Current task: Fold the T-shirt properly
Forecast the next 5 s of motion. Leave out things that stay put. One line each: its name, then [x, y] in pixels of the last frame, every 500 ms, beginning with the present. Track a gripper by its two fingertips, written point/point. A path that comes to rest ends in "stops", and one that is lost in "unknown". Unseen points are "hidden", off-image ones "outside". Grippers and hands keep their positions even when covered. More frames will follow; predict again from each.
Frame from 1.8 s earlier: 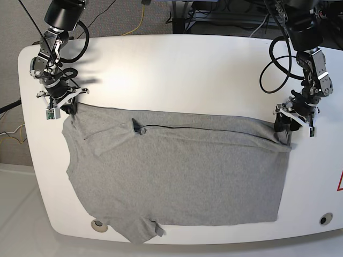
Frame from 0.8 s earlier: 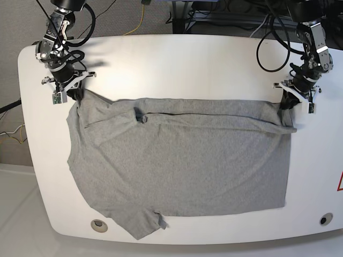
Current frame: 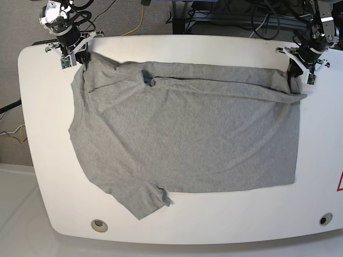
grey T-shirt: [181, 130] [181, 118] [180, 112] stops
robot's left gripper: [292, 76]/[291, 76] [290, 61]/[289, 61] [290, 56]/[289, 56] [290, 58]/[289, 57] [289, 60]/[288, 59] [296, 64]/[285, 60] [298, 66]/[286, 61] [317, 85]/[303, 81] [328, 123]/[314, 121] [316, 97]/[303, 94] [312, 106]/[298, 104]
robot's right gripper: [87, 64]/[86, 65] [86, 50]/[84, 50] [84, 43]/[83, 43] [85, 45]/[84, 46] [84, 49]/[82, 49] [87, 50]/[77, 53] [87, 56]/[76, 58] [87, 64]/[74, 68] [83, 91]/[70, 94] [84, 78]/[71, 82] [84, 92]/[71, 96]

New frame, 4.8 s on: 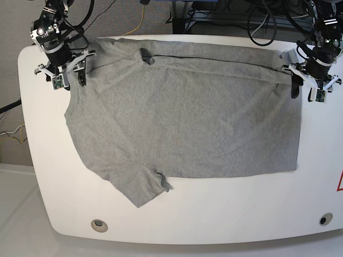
robot's left gripper: [311, 102]/[297, 99] [318, 116]/[304, 115] [317, 123]/[303, 123] [320, 125]/[306, 123] [319, 153]/[305, 152] [315, 169]/[302, 170] [316, 167]/[304, 170] [312, 159]/[301, 162] [311, 158]/[301, 161] [308, 155]/[298, 159] [306, 158]/[295, 162]
robot's right gripper: [83, 86]/[70, 89] [86, 111]/[72, 114] [97, 119]/[83, 123] [93, 122]/[79, 125] [98, 144]/[85, 146] [105, 146]/[93, 148] [104, 162]/[92, 163] [104, 170]/[93, 170] stops

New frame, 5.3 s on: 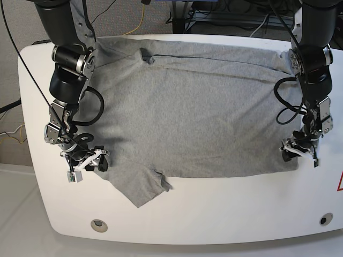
robot's right gripper: [106, 171]/[94, 171] [106, 170]/[95, 170] [106, 170]/[95, 170] [106, 168]/[95, 168] [107, 168]/[95, 167] [107, 167]/[96, 167] [107, 167]/[96, 167] [108, 165]/[96, 165] stops

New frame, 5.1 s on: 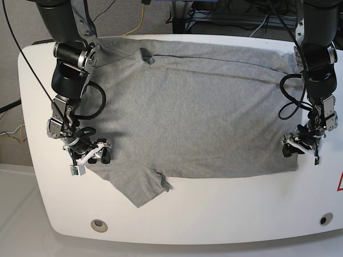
robot's right gripper: [108, 163]/[97, 163] [108, 163]/[97, 163] [108, 162]/[97, 162] [108, 160]/[97, 160] [109, 157]/[97, 157] [109, 156]/[97, 156] [109, 157]/[97, 157] [105, 157]/[93, 157] [108, 157]/[96, 157] stops

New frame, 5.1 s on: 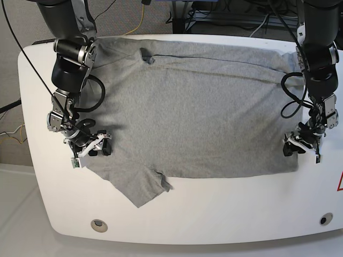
robot's left gripper: [299, 155]/[287, 157] [303, 156]/[287, 158] [302, 155]/[289, 157] [301, 154]/[289, 156] [294, 153]/[294, 153] [300, 153]/[296, 153] [297, 152]/[296, 152] [300, 151]/[289, 152] [301, 151]/[290, 153] [302, 155]/[293, 156] [302, 151]/[291, 153]
robot's right gripper: [109, 155]/[97, 155] [109, 154]/[97, 154] [109, 154]/[97, 154] [109, 154]/[97, 154] [109, 153]/[97, 154] [109, 153]/[97, 153] [109, 153]/[98, 154] [108, 163]/[96, 164] [102, 172]/[90, 171] stops

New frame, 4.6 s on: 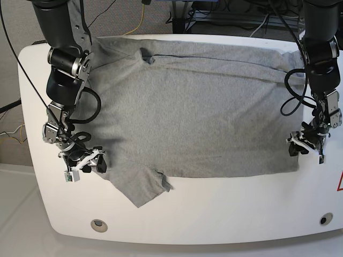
robot's right gripper: [104, 173]/[91, 173] [104, 172]/[91, 172] [106, 166]/[94, 166] [106, 163]/[93, 163] [109, 161]/[97, 161] [105, 164]/[93, 163] [106, 161]/[93, 160] [107, 158]/[94, 157] stops

